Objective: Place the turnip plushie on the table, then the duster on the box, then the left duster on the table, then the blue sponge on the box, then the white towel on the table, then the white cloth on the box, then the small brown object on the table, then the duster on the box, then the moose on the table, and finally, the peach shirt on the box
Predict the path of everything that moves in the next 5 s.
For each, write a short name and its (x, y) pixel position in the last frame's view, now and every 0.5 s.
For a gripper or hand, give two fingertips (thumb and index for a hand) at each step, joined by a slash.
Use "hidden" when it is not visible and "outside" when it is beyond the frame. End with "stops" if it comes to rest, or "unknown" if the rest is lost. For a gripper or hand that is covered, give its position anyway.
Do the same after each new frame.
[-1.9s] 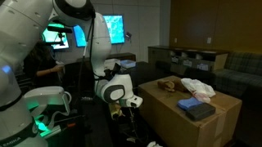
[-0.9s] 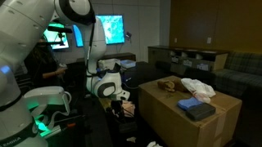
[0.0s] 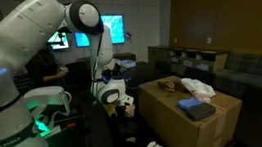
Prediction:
dark grey duster block: (128, 127) (128, 127) (128, 127) (128, 128) (128, 125) (126, 117) (125, 109) (128, 99) (137, 88) (147, 85) (155, 90)
operator's hand: (65, 71)/(68, 72) (65, 72)/(68, 74) (65, 73)/(68, 74) (63, 71)/(66, 72) (62, 66)/(65, 67) (62, 59)/(65, 60) (62, 53)/(65, 54) (65, 48)/(68, 50) (71, 47)/(74, 48) (74, 50)/(77, 51) (76, 53)/(79, 54)
gripper: (125, 125)/(119, 117) (128, 128)/(122, 120) (130, 130)/(124, 121) (130, 131)/(126, 125) (130, 129)/(128, 127) (127, 124)/(125, 121) (124, 114)/(121, 112) (129, 100)/(126, 99) (139, 88)/(136, 87) (153, 85)/(148, 84) (160, 93)/(156, 92)

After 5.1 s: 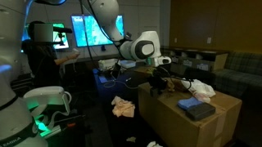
dark grey duster block: (156, 91) (159, 92) (162, 93) (164, 93) stops
operator's hand: (76, 53)/(79, 54) (77, 53)/(79, 54) (77, 53)/(80, 54) (76, 50)/(80, 50) (75, 45)/(78, 46) (77, 48)/(80, 49) (80, 50)/(83, 52) (81, 53)/(84, 54) (81, 53)/(84, 54) (81, 53)/(84, 54) (79, 51)/(82, 52)
gripper: (161, 94)/(157, 93) (163, 96)/(159, 94) (165, 96)/(162, 94) (170, 96)/(163, 92) (173, 88)/(164, 85) (171, 79)/(161, 77) (172, 77)/(162, 75) (180, 82)/(169, 80) (182, 86)/(171, 84) (182, 89)/(172, 86) (181, 89)/(176, 87)

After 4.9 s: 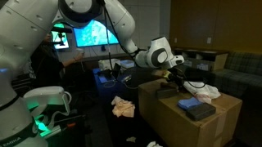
brown moose plushie: (176, 87) (174, 80) (172, 74) (155, 68) (138, 72) (123, 87) (121, 100) (123, 109) (127, 113) (133, 117) (127, 132)
operator's hand: (81, 53)/(83, 54) (75, 45)/(78, 47) (69, 38)/(72, 39) (61, 37)/(64, 38) (55, 43)/(58, 44) (58, 52)/(62, 53) (62, 60)/(65, 61) (66, 64)/(69, 65) (67, 65)/(70, 65) (67, 64)/(70, 65) (66, 59)/(70, 60)
gripper: (181, 89)/(175, 88) (179, 85)/(177, 84) (170, 74)/(168, 74) (155, 68)/(153, 67) (138, 71)/(136, 71) (124, 86)/(122, 85) (122, 101)/(120, 100) (124, 109)/(123, 109) (127, 113)/(126, 112) (134, 116)/(130, 114) (137, 113)/(130, 110)

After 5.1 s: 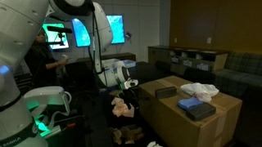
operator's hand: (66, 59)/(70, 59) (66, 57)/(70, 57) (67, 58)/(71, 59) (69, 60)/(73, 61) (71, 62)/(75, 62) (72, 62)/(75, 62) (73, 63)/(76, 64) (74, 65)/(76, 66) (73, 68)/(76, 69) (72, 67)/(75, 68) (70, 63)/(73, 64)
gripper: (137, 112)/(130, 109) (134, 104)/(127, 102) (124, 99)/(118, 97) (115, 97)/(111, 93) (116, 97)/(112, 93) (115, 97)/(111, 93) (116, 96)/(112, 92) (120, 100)/(114, 96) (120, 104)/(115, 100) (122, 107)/(116, 104) (123, 107)/(118, 105)

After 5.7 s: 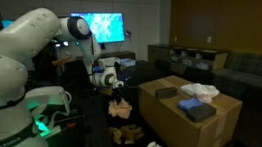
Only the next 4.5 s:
peach shirt: (120, 109) (119, 97) (119, 86) (136, 73) (156, 69) (166, 76) (169, 80) stops
operator's hand: (68, 56)/(70, 58) (68, 48)/(71, 49) (68, 40)/(71, 41) (77, 40)/(80, 41) (84, 45)/(87, 46) (85, 45)/(88, 46) (76, 38)/(79, 39) (61, 29)/(64, 30) (45, 23)/(48, 24) (38, 22)/(41, 23)
gripper: (118, 105)/(116, 104) (116, 96)/(114, 95) (119, 80)/(117, 80) (133, 67)/(131, 67) (154, 64)/(152, 64) (165, 72)/(162, 72) (177, 69)/(168, 70) (177, 57)/(167, 59) (158, 46)/(148, 50) (127, 41)/(122, 46)

